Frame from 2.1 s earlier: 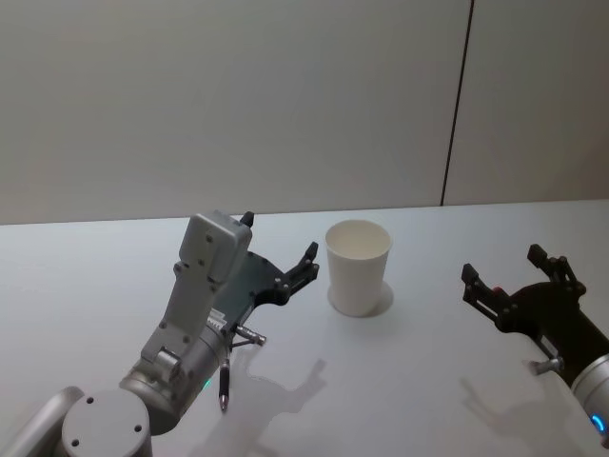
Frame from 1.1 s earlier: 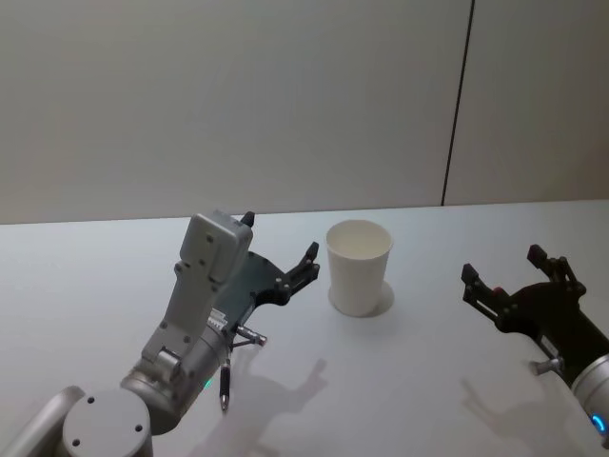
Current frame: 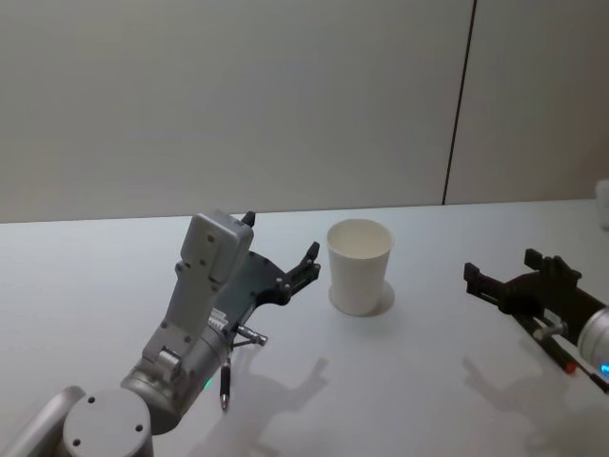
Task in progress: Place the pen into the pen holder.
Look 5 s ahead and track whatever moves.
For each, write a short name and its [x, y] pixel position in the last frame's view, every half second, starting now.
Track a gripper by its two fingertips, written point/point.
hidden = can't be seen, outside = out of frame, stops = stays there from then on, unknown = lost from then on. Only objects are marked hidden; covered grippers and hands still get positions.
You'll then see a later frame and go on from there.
right gripper: [469, 267]/[530, 252] [473, 270]/[532, 256] [477, 274]/[534, 260] [482, 279]/[536, 266] [492, 288]/[534, 276] [501, 298]/[533, 286] [501, 301]/[528, 290] [493, 298]/[519, 289] [488, 301]/[515, 291] [490, 303]/[513, 294] [499, 304]/[510, 297]

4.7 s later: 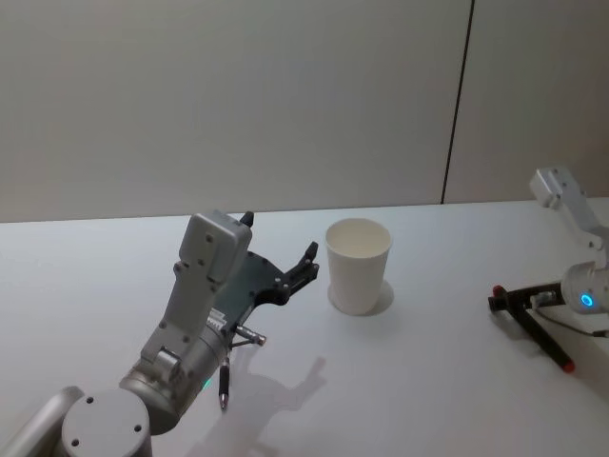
black marker with red ends: [534, 329] [533, 326] [530, 318] [530, 296] [527, 265] [512, 235] [488, 207] [452, 183] [425, 175] [400, 172] [382, 175]
right gripper: [492, 304]/[512, 295] [499, 300]/[510, 293] [499, 291]/[509, 284] [500, 265]/[511, 259] [498, 230]/[510, 224] [486, 199]/[500, 192] [466, 169]/[481, 160] [434, 146]/[451, 137] [409, 140]/[426, 131] [386, 138]/[404, 129] [369, 142]/[387, 132]

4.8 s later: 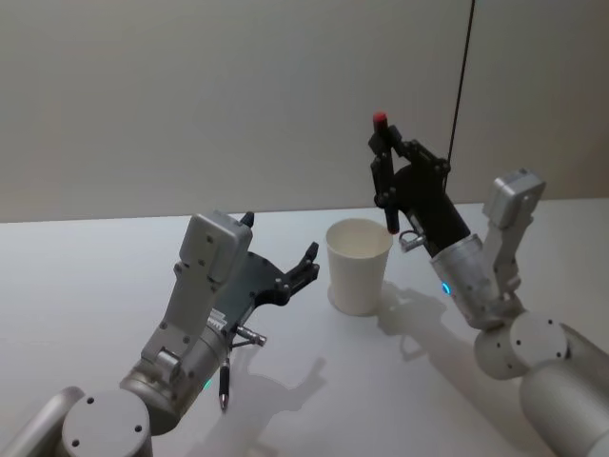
black marker with red ends: [386, 173] [376, 177] [353, 248] stops
right gripper: [374, 140]/[392, 130] [363, 145]/[381, 135] [349, 146]/[382, 131] [342, 151]/[388, 131] [343, 153]/[397, 131] [359, 155]/[414, 135] [387, 166]/[442, 148] [423, 191]/[479, 173] [459, 220]/[517, 202] [482, 246]/[542, 228] [490, 257]/[549, 239]

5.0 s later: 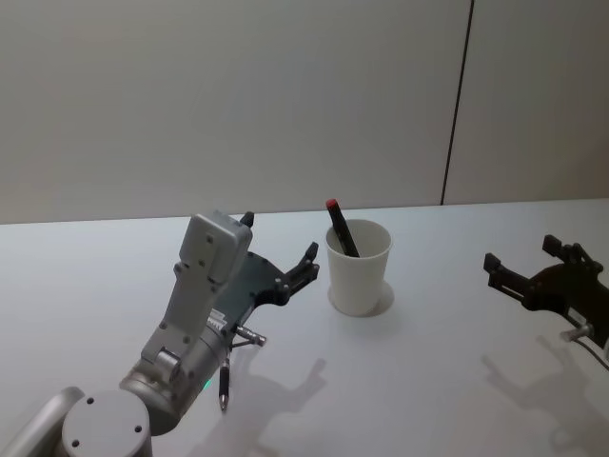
black and silver ballpoint pen: [226, 363] [226, 363] [226, 363] [226, 363] [226, 363] [226, 363] [226, 363] [226, 363] [226, 363] [219, 363] [213, 365]
left gripper: [249, 214]/[314, 245] [239, 224]/[305, 251] [221, 244]/[289, 268] [203, 264]/[273, 286] [193, 289]/[266, 308] [192, 312]/[266, 328] [193, 331]/[259, 342] [187, 344]/[249, 352] [186, 351]/[240, 357] [196, 357]/[230, 361] [203, 361]/[224, 364]

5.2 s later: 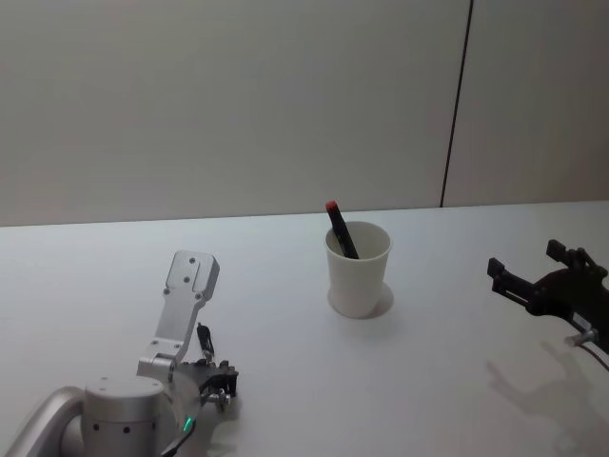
black and silver ballpoint pen: [211, 366] [215, 358] [215, 335] [221, 293] [228, 247] [249, 212] [290, 194] [332, 209] [372, 232] [412, 255] [432, 267]
left gripper: [205, 362]/[223, 365] [206, 358]/[220, 360] [206, 337]/[219, 339] [211, 296]/[224, 298] [218, 251]/[231, 253] [238, 216]/[250, 219] [276, 199]/[287, 203] [316, 212]/[327, 218] [354, 235]/[364, 242] [393, 258]/[402, 266] [412, 269]/[421, 277]

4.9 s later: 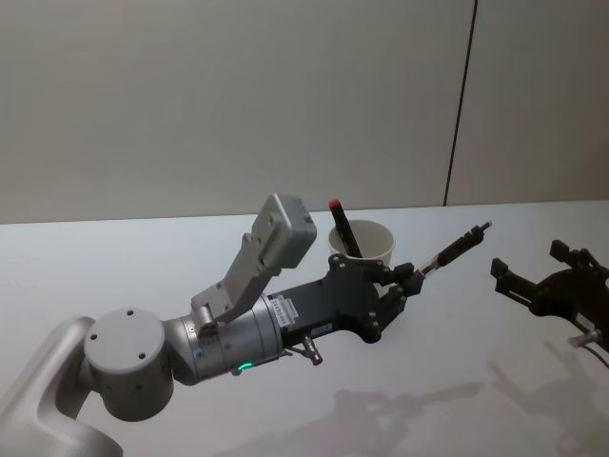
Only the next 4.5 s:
right gripper: [497, 262]/[556, 244] [490, 261]/[548, 241] [487, 268]/[539, 246] [488, 273]/[533, 253] [485, 271]/[527, 255] [483, 269]/[521, 257] [472, 264]/[511, 258] [456, 257]/[497, 258] [448, 247]/[488, 255] [441, 239]/[477, 250]

